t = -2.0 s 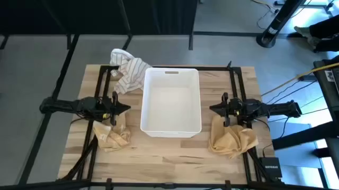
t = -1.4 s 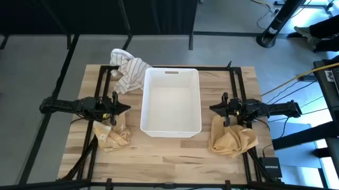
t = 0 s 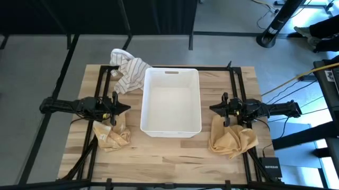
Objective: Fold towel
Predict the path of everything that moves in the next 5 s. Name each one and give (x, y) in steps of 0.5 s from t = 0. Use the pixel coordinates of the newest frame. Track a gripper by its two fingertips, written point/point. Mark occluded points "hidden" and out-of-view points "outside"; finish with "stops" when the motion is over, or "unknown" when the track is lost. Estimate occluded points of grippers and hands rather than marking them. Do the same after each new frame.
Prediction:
tan striped towel: (112, 132) (112, 132) (112, 132) (112, 132) (112, 132) (112, 132) (112, 132) (113, 132) (113, 132) (114, 133) (120, 137)
robot's left gripper: (131, 107)/(131, 107) (128, 103)/(128, 103) (124, 102)/(124, 102) (127, 117)/(127, 117) (115, 130)/(115, 130) (117, 132)/(118, 136) (114, 134)/(115, 140) (114, 139)/(114, 139) (114, 139)/(114, 139) (115, 139)/(115, 139) (132, 148)/(132, 148)
robot's right gripper: (209, 109)/(209, 107) (209, 108)/(209, 107) (211, 106)/(211, 105) (211, 105)/(211, 103) (211, 105)/(211, 104) (210, 105)/(210, 104) (210, 107)/(210, 103) (212, 110)/(211, 107) (193, 117)/(192, 113) (180, 144)/(178, 141) (187, 153)/(185, 149)

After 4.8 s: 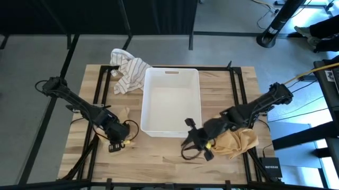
tan striped towel: (115, 134) (127, 143) (131, 146) stops
white plastic bin: (171, 103) (171, 103) (171, 103) (171, 103) (171, 105) (171, 106) (175, 103) (188, 95) (198, 77) (204, 69) (215, 66)
robot's left gripper: (121, 143)/(121, 143) (136, 151)/(136, 151) (136, 152)/(134, 156) (155, 123)/(154, 128) (159, 126)/(158, 133) (157, 134)/(156, 141) (161, 132)/(160, 137) (169, 124)/(169, 124) (182, 107)/(182, 107) (191, 96)/(191, 96) (202, 96)/(202, 96)
robot's right gripper: (184, 151)/(182, 147) (188, 151)/(187, 147) (192, 150)/(190, 146) (194, 151)/(192, 147) (194, 147)/(192, 142) (193, 146)/(192, 142) (193, 145)/(192, 141) (191, 137)/(191, 133) (193, 132)/(192, 128) stops

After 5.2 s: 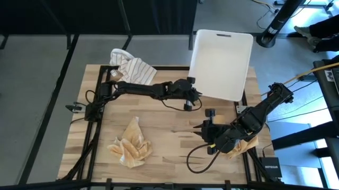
white plastic bin: (220, 65) (225, 75) (218, 74) (219, 78) stops
robot's left gripper: (202, 94)/(202, 95) (202, 105)/(202, 105) (203, 99)/(203, 100) (205, 99)/(204, 106) (182, 102)/(181, 108) (144, 131)/(145, 136) (130, 156)/(131, 161) (124, 166)/(124, 173) (129, 164)/(126, 170) (125, 157)/(123, 160) (129, 152)/(129, 152)
robot's right gripper: (194, 132)/(194, 128) (194, 132)/(194, 128) (195, 132)/(195, 128) (195, 132)/(195, 128) (197, 133)/(196, 129) (189, 144)/(188, 140) (180, 154)/(180, 150) (170, 173)/(168, 169) (172, 178)/(168, 169) (172, 177)/(169, 169) (176, 169)/(174, 161)

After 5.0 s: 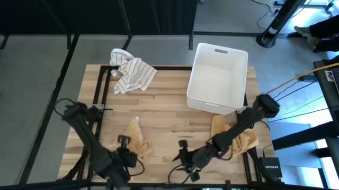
tan striped towel: (131, 144) (146, 137) (156, 134) (156, 134) (155, 133) (153, 130) (157, 122) (163, 113) (166, 109) (160, 127) (153, 139)
robot's left gripper: (129, 152)/(129, 152) (140, 117)/(140, 117) (145, 110)/(145, 110) (145, 110)/(145, 110) (145, 110)/(145, 110) (144, 105)/(144, 105) (131, 79)/(131, 79) (118, 55)/(118, 55) (111, 84)/(112, 85) (105, 110)/(105, 110) (78, 155)/(78, 155)
robot's right gripper: (176, 169)/(174, 161) (175, 155)/(174, 146) (165, 163)/(165, 154) (158, 154)/(160, 146) (154, 150)/(155, 145) (157, 153)/(157, 153) (178, 144)/(178, 143) (209, 95)/(209, 94) (221, 78)/(221, 78) (213, 94)/(213, 94) (218, 138)/(218, 138)

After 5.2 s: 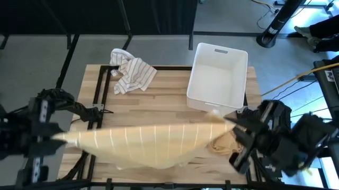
tan striped towel: (150, 142) (148, 136) (146, 129) (145, 121) (151, 110) (154, 109) (156, 118) (157, 127) stops
robot's left gripper: (69, 131)/(69, 131) (71, 100)/(71, 101) (90, 103)/(90, 103) (106, 94)/(106, 94) (105, 73)/(105, 73) (118, 70)/(118, 70) (129, 105)/(129, 105) (118, 125)/(118, 125) (125, 141)/(125, 141) (129, 147)/(129, 147) (123, 153)/(123, 157)
robot's right gripper: (225, 116)/(225, 116) (213, 73)/(213, 73) (188, 71)/(188, 71) (190, 71)/(190, 71) (206, 57)/(206, 57) (200, 59)/(200, 58) (187, 85)/(187, 85) (183, 110)/(183, 110) (189, 125)/(189, 124) (190, 133)/(190, 132) (195, 149)/(195, 143)

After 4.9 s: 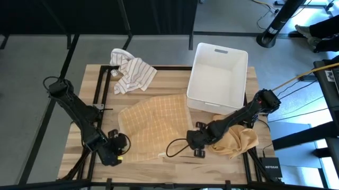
tan striped towel: (156, 129) (156, 129) (163, 137) (171, 146) (171, 146) (172, 146) (170, 145) (168, 145) (165, 145) (158, 143) (156, 143)
robot's left gripper: (124, 149)/(124, 153) (133, 147)/(133, 152) (133, 159)/(134, 163) (131, 147)/(132, 152) (130, 146)/(130, 151) (144, 131)/(145, 135) (128, 122)/(130, 126) (120, 130)/(122, 134) (127, 132)/(128, 136) (114, 121)/(117, 124) (131, 166)/(131, 171)
robot's right gripper: (194, 146)/(195, 141) (176, 148)/(176, 141) (189, 158)/(188, 151) (187, 158)/(187, 153) (180, 155)/(181, 150) (180, 154)/(180, 149) (180, 154)/(180, 149) (180, 154)/(180, 149) (179, 154)/(180, 149) (172, 155)/(172, 150) (181, 163)/(180, 158)

